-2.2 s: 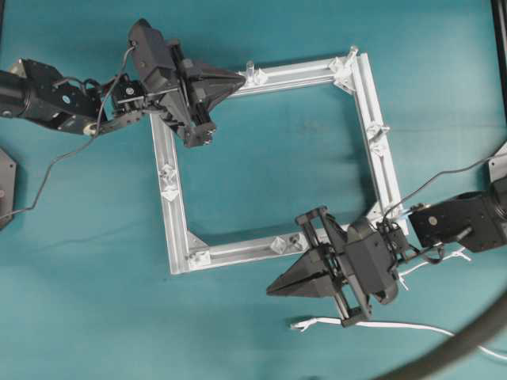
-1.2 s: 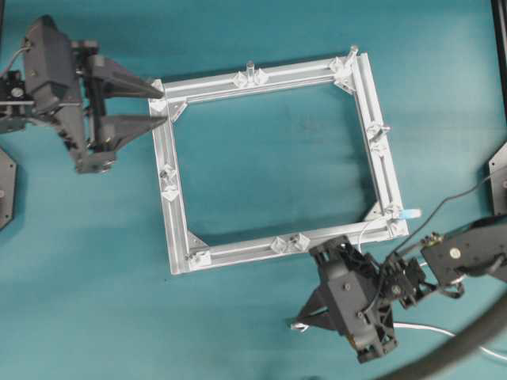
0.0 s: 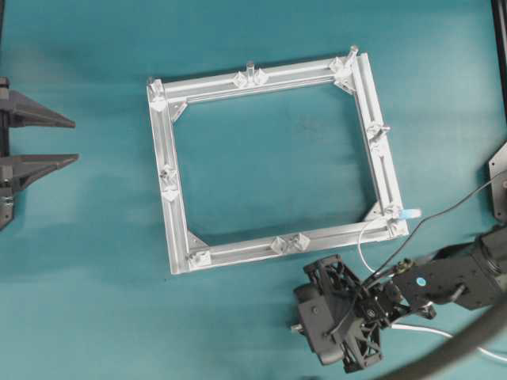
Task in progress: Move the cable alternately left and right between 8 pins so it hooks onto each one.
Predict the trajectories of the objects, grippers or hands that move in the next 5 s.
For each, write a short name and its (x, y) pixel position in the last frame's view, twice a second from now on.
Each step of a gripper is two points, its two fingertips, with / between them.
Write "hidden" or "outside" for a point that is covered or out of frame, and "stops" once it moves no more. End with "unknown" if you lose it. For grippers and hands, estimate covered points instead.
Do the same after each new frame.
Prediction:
white cable: (434, 290) (436, 291) (434, 278) (430, 266) (415, 265) (398, 265) (389, 269) (384, 275) (369, 271) (352, 267) (343, 260)
left gripper: (75, 125)/(78, 157) (75, 126)/(78, 158) (73, 131)/(76, 163) (73, 143)/(74, 175) (75, 153)/(73, 185) stops
right gripper: (307, 322)/(309, 329) (319, 325)/(321, 331) (319, 259)/(318, 265) (315, 202)/(311, 206) (285, 194)/(281, 199) (252, 193)/(248, 198) (235, 219)/(232, 224) (229, 262)/(227, 267) (198, 287)/(196, 292) (164, 296)/(162, 301) (145, 254)/(143, 259)

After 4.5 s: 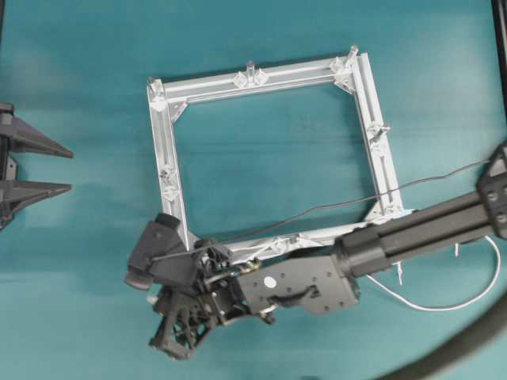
white cable: (353, 268) (344, 260) (337, 253) (337, 250) (328, 243) (314, 236) (302, 234) (290, 232) (279, 230) (274, 228) (271, 226)
right gripper: (165, 298)/(163, 303) (146, 256)/(144, 261) (141, 217)/(138, 222) (186, 190)/(182, 195) (210, 156)/(206, 160) (187, 123)/(183, 128) (165, 106)/(161, 111) (143, 89)/(139, 94) (133, 69)/(129, 73) (145, 56)/(140, 60) (171, 69)/(167, 73)

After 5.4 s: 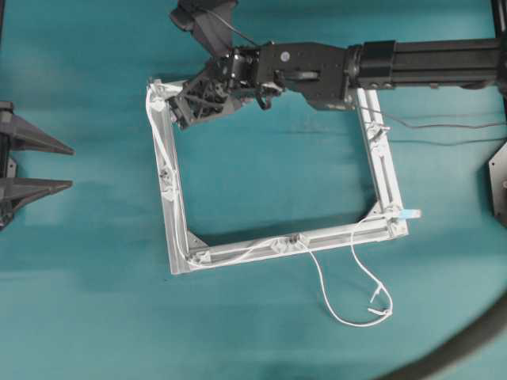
white cable: (267, 223) (261, 220) (258, 218) (258, 218) (258, 218) (256, 214) (253, 205) (251, 193) (250, 180) (249, 166) (250, 162)
left gripper: (74, 151)/(73, 184) (73, 151)/(72, 184) (73, 153)/(72, 184) (69, 152)/(68, 184) (66, 151)/(64, 184) stops
right gripper: (197, 93)/(193, 97) (215, 108)/(211, 112) (229, 120)/(225, 124) (224, 126)/(220, 131) (220, 132)/(216, 137) (236, 136)/(233, 141) (268, 138)/(264, 143) (299, 119)/(295, 123) (330, 94)/(326, 99) (361, 69)/(357, 74) (370, 60)/(366, 65)

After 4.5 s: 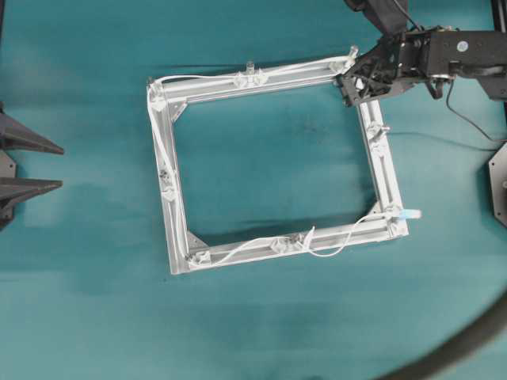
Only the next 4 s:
right gripper: (361, 69)/(357, 74) (370, 60)/(366, 65) (378, 55)/(374, 60) (380, 68)/(376, 72) (372, 66)/(368, 71) (370, 66)/(366, 70) (372, 64)/(364, 74) (382, 68)/(372, 81) (377, 83)/(374, 91)

